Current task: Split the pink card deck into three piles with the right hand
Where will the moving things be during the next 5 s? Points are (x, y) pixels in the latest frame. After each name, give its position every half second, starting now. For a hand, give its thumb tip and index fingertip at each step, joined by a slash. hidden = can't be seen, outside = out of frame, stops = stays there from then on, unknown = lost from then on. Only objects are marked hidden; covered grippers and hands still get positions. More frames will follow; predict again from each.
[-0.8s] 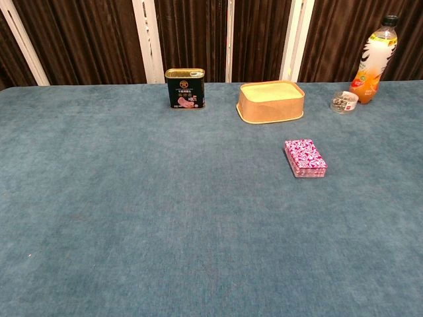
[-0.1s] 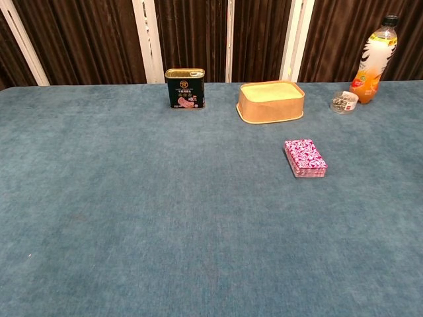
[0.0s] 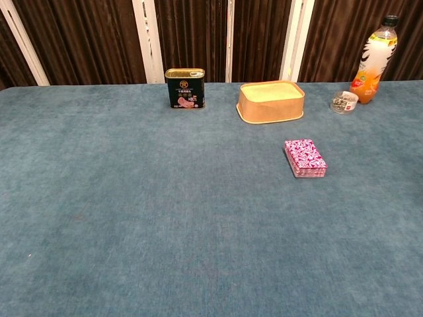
pink card stack: (305, 155) (305, 155) (305, 155) (305, 155) (305, 155) (305, 155) (305, 156) (304, 154) (311, 151) (341, 146) (355, 156)
pink card stack: (305, 158) (305, 158) (305, 158) (305, 158) (305, 158) (305, 158) (304, 159) (303, 158) (310, 154) (340, 149) (354, 159)
right robot hand: outside (409, 149)/(376, 84) (336, 158)/(310, 112) (318, 166)/(296, 126) (315, 171)/(296, 133) (311, 176)/(294, 139) (310, 176)/(295, 141) (308, 173)/(295, 140) (316, 170)/(304, 137) (347, 165)/(334, 132) (361, 173)/(345, 136)

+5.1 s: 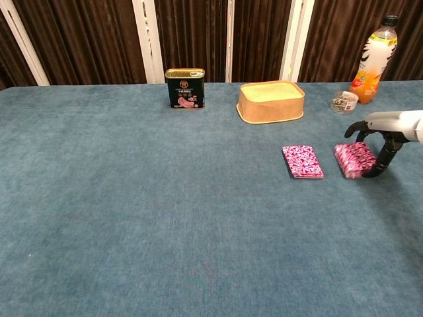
pink card stack: (357, 158) (355, 160) (355, 161) (357, 162) (358, 163) (358, 164) (357, 161) (377, 153) (397, 151) (413, 154) (409, 164)
right robot hand: (363, 175)/(346, 136) (360, 176)/(340, 132) (351, 176)/(334, 136) (351, 176)/(337, 144) (353, 177)/(340, 147) (354, 178)/(341, 148) (355, 173)/(342, 146) (374, 162)/(363, 139) (395, 159)/(385, 137) (414, 162)/(402, 135) (417, 172)/(395, 127)

